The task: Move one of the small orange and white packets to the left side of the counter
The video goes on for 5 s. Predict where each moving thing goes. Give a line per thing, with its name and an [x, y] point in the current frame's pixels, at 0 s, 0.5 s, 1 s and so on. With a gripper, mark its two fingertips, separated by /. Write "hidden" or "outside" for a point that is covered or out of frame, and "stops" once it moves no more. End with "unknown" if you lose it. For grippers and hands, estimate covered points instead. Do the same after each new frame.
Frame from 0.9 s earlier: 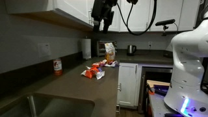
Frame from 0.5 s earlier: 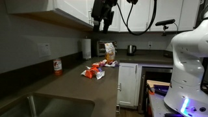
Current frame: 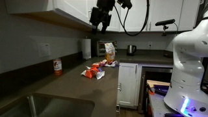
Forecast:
black robot gripper: [94, 33]/[103, 34] [92, 39]/[101, 40] [93, 47]/[100, 46] [94, 55]/[99, 53] [94, 62]/[99, 59] [92, 64]/[97, 61] [90, 67]/[96, 64] [90, 67]/[96, 64] [92, 65]/[98, 63] [95, 65]/[99, 63] [97, 65]/[100, 63]

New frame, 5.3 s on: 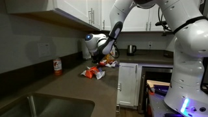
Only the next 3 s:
small orange and white packet: [101, 64] [102, 61] [102, 59] [102, 57] [98, 63] [95, 78] [97, 79]
black robot gripper: [98, 64]/[100, 63] [99, 60]/[101, 59] [100, 56]/[101, 55] [99, 53]/[101, 52] [94, 53]/[97, 52] [89, 55]/[95, 55] [88, 54]/[96, 55]

